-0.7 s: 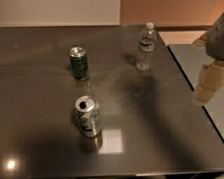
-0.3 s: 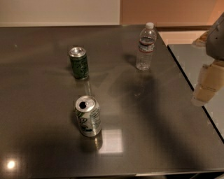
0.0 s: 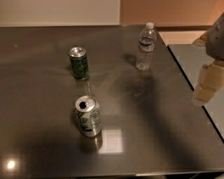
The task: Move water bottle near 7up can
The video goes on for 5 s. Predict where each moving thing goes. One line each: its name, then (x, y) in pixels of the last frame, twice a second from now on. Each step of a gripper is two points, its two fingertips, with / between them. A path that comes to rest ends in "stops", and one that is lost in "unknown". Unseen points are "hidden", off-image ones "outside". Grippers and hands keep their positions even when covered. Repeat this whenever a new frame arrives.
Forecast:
clear plastic water bottle: (146, 48) (146, 48) (146, 48) (146, 48) (146, 48) (146, 48) (146, 48) (146, 48) (146, 48) (145, 50) (141, 55)
robot gripper: (198, 102)/(194, 44) (187, 84)/(191, 35) (177, 73)/(185, 30) (167, 66)/(179, 28) (157, 58)/(173, 26) (151, 56)/(167, 26) (145, 53)/(160, 27) (140, 50)/(153, 29) (140, 48)/(147, 35) (140, 47)/(145, 38) (137, 52)/(141, 42)

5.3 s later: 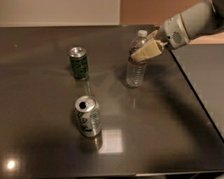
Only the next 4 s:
clear plastic water bottle: (138, 60) (131, 68) (126, 74) (122, 78) (120, 83) (118, 87) (117, 91) (114, 93) (113, 95)
robot gripper: (133, 57)/(138, 47) (126, 67)/(131, 54) (121, 75)/(126, 60) (118, 82)/(122, 65) (116, 87)/(120, 70) (115, 91)/(119, 74) (114, 95)/(117, 78) (112, 98)/(115, 78) (111, 100)/(113, 77)

